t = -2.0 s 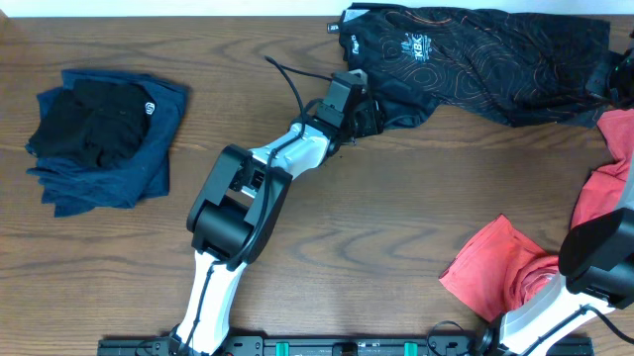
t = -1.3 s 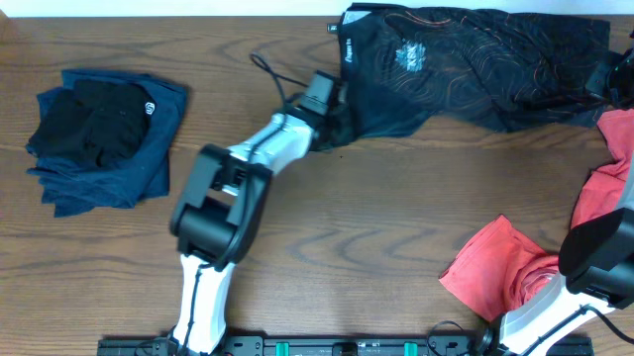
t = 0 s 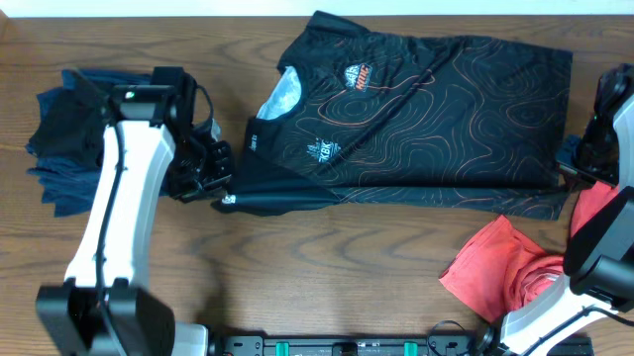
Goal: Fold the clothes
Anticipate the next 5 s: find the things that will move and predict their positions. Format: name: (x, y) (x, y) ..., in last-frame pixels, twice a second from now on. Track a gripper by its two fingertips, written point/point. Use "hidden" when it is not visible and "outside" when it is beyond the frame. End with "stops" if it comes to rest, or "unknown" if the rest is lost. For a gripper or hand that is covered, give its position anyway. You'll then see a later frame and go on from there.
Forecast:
robot's left gripper: (229, 194)/(230, 194) (221, 185)/(222, 184) (236, 157)/(237, 157) (244, 145)/(245, 145) (254, 138)/(255, 137) (258, 129)/(259, 128) (270, 112)/(270, 112) (264, 130)/(278, 126) (244, 155)/(264, 149) (240, 166)/(262, 160) (244, 173)/(245, 173)
robot's right gripper: (573, 190)/(573, 190) (580, 198)/(580, 198) (573, 169)/(573, 169) (567, 140)/(567, 140) (565, 138)/(565, 138) (576, 148)/(576, 148) (581, 141)/(581, 141) (569, 131)/(582, 140) (547, 165)/(559, 174) (536, 179)/(548, 187) (536, 179)/(548, 187)

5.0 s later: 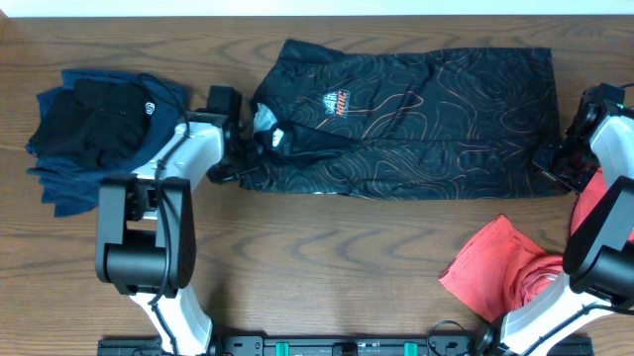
black patterned jersey: (404, 124) (367, 145) (367, 145) (367, 147) (371, 153) stops
robot's left gripper: (244, 173)/(245, 173) (207, 216)/(207, 215) (206, 215)/(207, 215) (206, 215)/(207, 214) (206, 215)/(207, 215) (202, 211)/(203, 210) (175, 177)/(217, 159) (198, 94)/(235, 76) (226, 67)/(261, 54) (234, 77)/(270, 69) (263, 80)/(266, 80)
robot's right gripper: (536, 179)/(548, 187) (535, 189)/(544, 196) (530, 176)/(530, 176) (511, 193)/(511, 193) (525, 218)/(525, 218) (546, 229)/(546, 229) (554, 174)/(566, 183) (531, 164)/(546, 175) stops

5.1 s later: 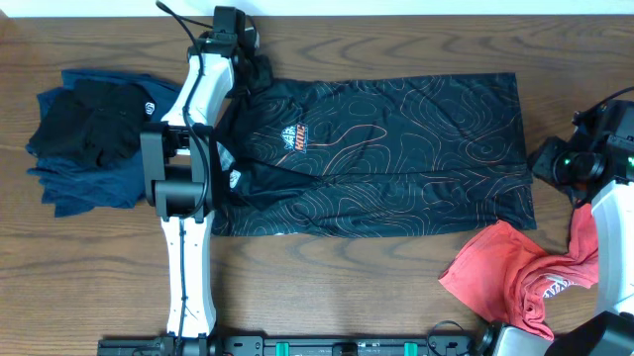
black patterned jersey: (371, 158) (372, 159) (372, 159) (372, 159) (372, 160) (370, 166) (367, 172) (364, 185) (363, 193) stops
robot's left gripper: (263, 83)/(264, 83) (263, 92)/(263, 91) (265, 95)/(266, 94) (265, 95)/(266, 95) (265, 95)/(266, 95) (264, 96)/(265, 95) (245, 91)/(246, 91) (229, 136)/(230, 135) (237, 156)/(239, 156) (237, 197)/(238, 197) (224, 212)/(242, 208)
robot's right gripper: (530, 155)/(548, 166) (533, 109)/(552, 118) (495, 92)/(522, 103) (490, 78)/(516, 88) (505, 86)/(506, 86) (511, 89)/(511, 89) (522, 105)/(522, 105) (536, 151)/(536, 151) (545, 162)/(545, 162) (545, 163)/(545, 163) (538, 164)/(554, 167)

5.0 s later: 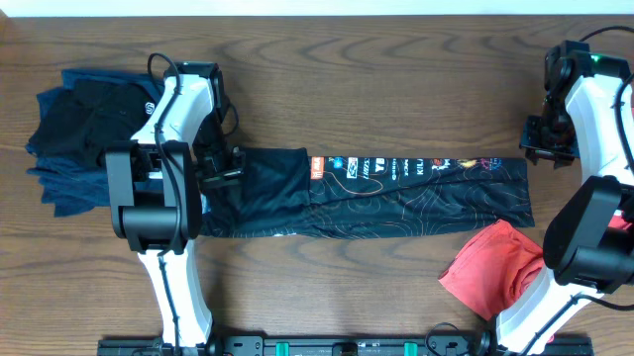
robot's left gripper: (227, 211)/(240, 209) (226, 208)/(254, 202) (280, 172)/(307, 171) (292, 160)/(318, 165) (290, 169)/(310, 173) (295, 179)/(296, 179) (302, 180)/(303, 180) (321, 197)/(323, 198) (313, 184)/(342, 193) (244, 164)/(275, 163) (241, 165)/(273, 163)
robot's right gripper: (538, 163)/(554, 166) (535, 165)/(553, 169) (521, 162)/(548, 169) (520, 162)/(548, 169) (520, 162)/(548, 169) (520, 162)/(548, 169) (521, 162)/(547, 169) (520, 165)/(547, 171) (523, 177)/(559, 185) (500, 197)/(532, 204) (508, 198)/(508, 198)

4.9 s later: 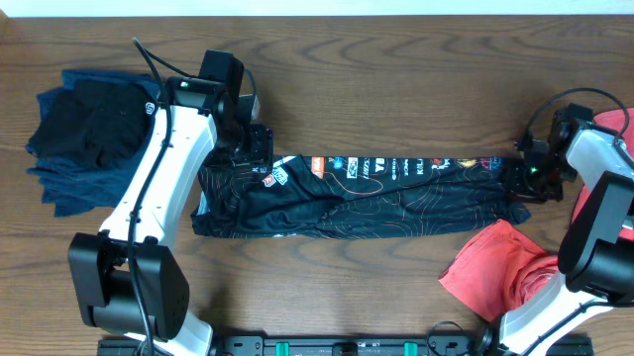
black patterned jersey: (360, 197) (374, 186) (368, 187) (356, 190) stops
robot's right gripper: (508, 198)/(511, 198) (533, 153)/(533, 153) (489, 144)/(489, 144) (421, 148)/(421, 148) (410, 164)/(410, 164) (398, 170)/(410, 166) (403, 168)/(415, 164) (411, 172)/(423, 169) (387, 201)/(395, 198) (388, 194)/(391, 193) (392, 210)/(392, 210)

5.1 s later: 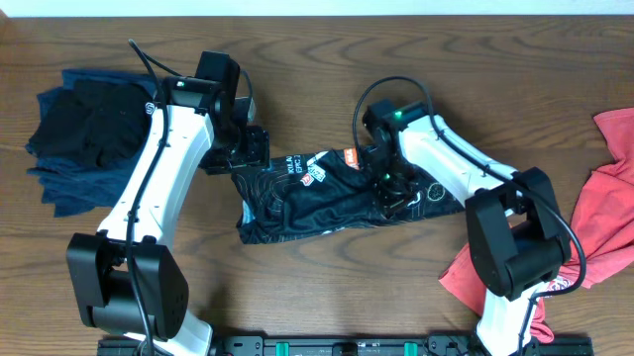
black patterned jersey: (354, 191) (354, 191) (354, 191) (354, 191) (355, 193) (355, 196) (348, 195) stops
robot's left gripper: (238, 168)/(269, 165) (238, 168)/(269, 166) (227, 181)/(273, 178) (238, 205)/(280, 203) (270, 207)/(282, 207) (269, 216)/(270, 215) (265, 205)/(265, 205) (265, 205)/(265, 205) (262, 210)/(263, 210) (257, 212)/(258, 212) (256, 212)/(257, 212)
robot's right gripper: (390, 212)/(390, 212) (378, 199)/(382, 197) (392, 161)/(398, 159) (408, 152)/(415, 150) (412, 159)/(418, 158) (378, 192)/(388, 188) (348, 224)/(354, 219) (331, 226)/(336, 221) (332, 198)/(338, 193) (339, 184)/(347, 177) (358, 148)/(370, 142)

